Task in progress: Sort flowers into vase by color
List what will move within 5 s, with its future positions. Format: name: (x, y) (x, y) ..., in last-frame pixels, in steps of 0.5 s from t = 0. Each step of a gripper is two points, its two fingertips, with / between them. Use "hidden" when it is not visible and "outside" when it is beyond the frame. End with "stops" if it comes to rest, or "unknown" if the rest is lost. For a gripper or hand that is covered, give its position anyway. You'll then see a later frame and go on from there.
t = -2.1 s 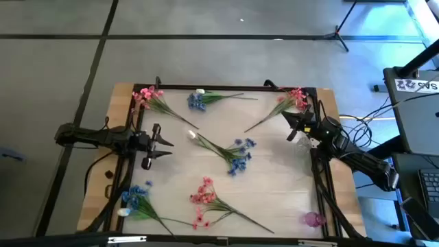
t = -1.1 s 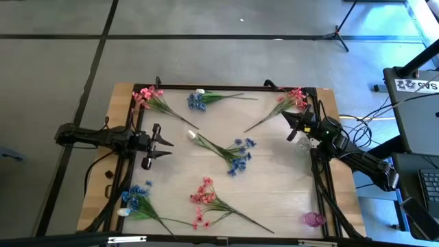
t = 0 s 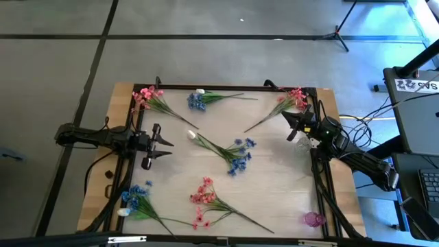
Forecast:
robot's left gripper: (173, 147)/(172, 154) (173, 147)/(172, 154) (171, 147)/(168, 153) (171, 115)/(173, 120) (168, 96)/(172, 97) (162, 103)/(166, 101) (156, 107)/(160, 104) (161, 109)/(164, 106) (161, 116)/(165, 113) (158, 111)/(162, 107) (160, 105)/(163, 102)

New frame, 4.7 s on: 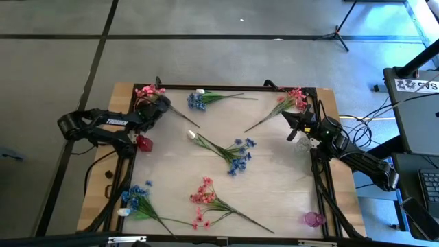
pink flower bunch: (158, 100) (158, 99) (158, 97) (168, 91) (173, 93) (165, 97) (156, 97) (147, 97) (143, 91) (145, 89) (176, 91)
robot's left gripper: (160, 107)/(163, 103) (158, 105)/(161, 101) (160, 101)/(163, 98) (170, 98)/(170, 97) (175, 98)/(175, 98) (154, 118)/(154, 118) (130, 101)/(130, 101) (132, 109)/(132, 109) (132, 104)/(132, 104) (133, 106)/(133, 106) (168, 105)/(168, 105)
robot's right gripper: (282, 113)/(282, 113) (282, 113)/(282, 113) (282, 113)/(282, 113) (282, 113)/(282, 113) (282, 113)/(282, 113) (282, 113)/(282, 113) (282, 113)/(282, 113) (282, 113)/(282, 113) (282, 112)/(282, 112) (287, 110)/(287, 110) (266, 118)/(267, 114)

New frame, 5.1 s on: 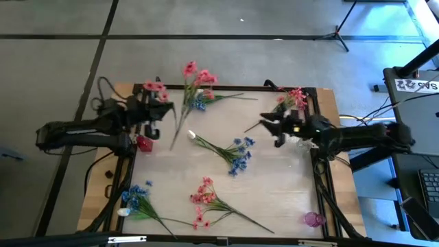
pink flower bunch: (186, 91) (204, 97) (208, 101) (212, 111) (212, 121) (207, 119) (207, 117) (207, 118) (209, 116) (171, 107) (123, 97)
robot's left gripper: (175, 105)/(175, 105) (197, 113)/(197, 113) (204, 120)/(204, 120) (210, 119)/(210, 124) (209, 130)/(207, 140) (205, 123)/(205, 134) (208, 125)/(208, 136) (215, 125)/(216, 135) (221, 128)/(221, 130) (188, 129)/(188, 129) (145, 110)/(145, 110)
robot's right gripper: (257, 120)/(258, 114) (220, 135)/(220, 125) (205, 141)/(203, 133) (204, 139)/(204, 138) (209, 143)/(209, 143) (210, 142)/(210, 142) (209, 135)/(209, 135) (209, 136)/(209, 136) (208, 137)/(208, 134) (218, 139)/(217, 131) (217, 133)/(218, 125)

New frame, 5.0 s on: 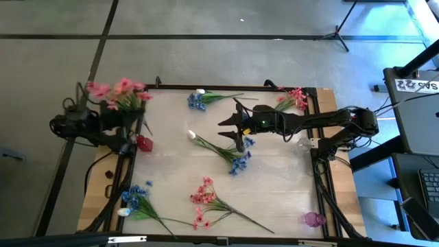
pink flower bunch: (123, 97) (126, 98) (121, 89) (134, 89) (127, 84) (127, 83) (130, 85) (136, 88) (142, 91) (147, 100) (150, 108)
red glass vase: (145, 144) (145, 144) (145, 144) (145, 144) (145, 144) (145, 144) (145, 145) (148, 146) (151, 147) (153, 150) (155, 153)
robot's left gripper: (145, 110)/(145, 110) (142, 114)/(142, 114) (139, 104)/(139, 104) (150, 104)/(150, 104) (140, 100)/(140, 100) (139, 97)/(139, 98) (145, 104)/(145, 104) (149, 105)/(149, 106) (153, 106)/(153, 106) (159, 116)/(159, 117) (161, 124)/(161, 124)
robot's right gripper: (217, 133)/(218, 125) (216, 128)/(218, 120) (216, 128)/(218, 120) (217, 129)/(218, 121) (218, 130)/(219, 122) (218, 131)/(219, 123) (218, 131)/(219, 123) (219, 131)/(220, 123) (219, 131)/(220, 123) (225, 126)/(227, 118) (229, 126)/(230, 117)

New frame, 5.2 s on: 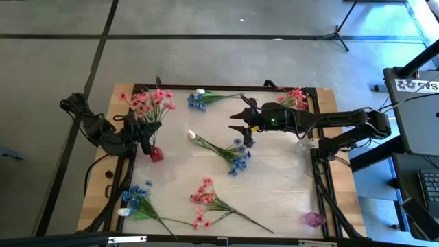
pink flower bunch: (150, 109) (152, 110) (160, 112) (161, 118) (161, 123) (160, 122) (158, 122) (158, 117) (164, 118) stops
red glass vase: (156, 154) (161, 153) (167, 152) (169, 153) (170, 154) (164, 156) stops
robot's left gripper: (161, 124)/(162, 124) (164, 124)/(164, 124) (173, 124)/(173, 124) (176, 129)/(176, 129) (172, 133)/(173, 134) (171, 132)/(173, 137) (164, 134)/(166, 142) (148, 142)/(150, 148) (156, 169)/(154, 175) (172, 182)/(172, 191) (173, 188)/(173, 196)
robot's right gripper: (228, 126)/(230, 117) (228, 125)/(230, 117) (228, 125)/(230, 117) (228, 126)/(230, 118) (228, 127)/(229, 118) (228, 129)/(229, 120) (229, 130)/(230, 121) (228, 129)/(229, 120) (225, 145)/(223, 136) (228, 185)/(226, 175) (233, 210)/(233, 202)

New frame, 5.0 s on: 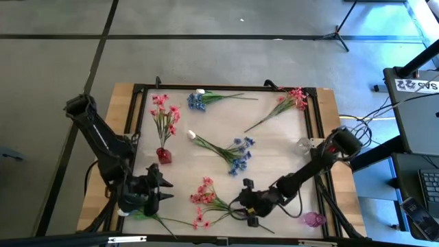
pink flower bunch: (215, 205) (214, 208) (213, 211) (213, 212) (208, 208) (202, 199) (201, 191) (195, 189) (190, 187) (191, 191) (189, 187)
robot's left gripper: (173, 188)/(173, 196) (172, 186)/(172, 195) (172, 186)/(172, 195) (172, 185)/(173, 194) (173, 180)/(174, 189) (166, 179)/(167, 189) (172, 173)/(174, 182) (203, 182)/(202, 193) (219, 185)/(220, 196) (219, 181)/(219, 191) (206, 177)/(206, 177)
robot's right gripper: (233, 210)/(233, 202) (229, 215)/(229, 207) (227, 222)/(225, 214) (228, 220)/(227, 211) (224, 214)/(224, 209) (221, 190)/(221, 189) (229, 188)/(229, 188) (219, 181)/(219, 181) (211, 185)/(211, 185) (212, 189)/(212, 188) (216, 196)/(215, 188)

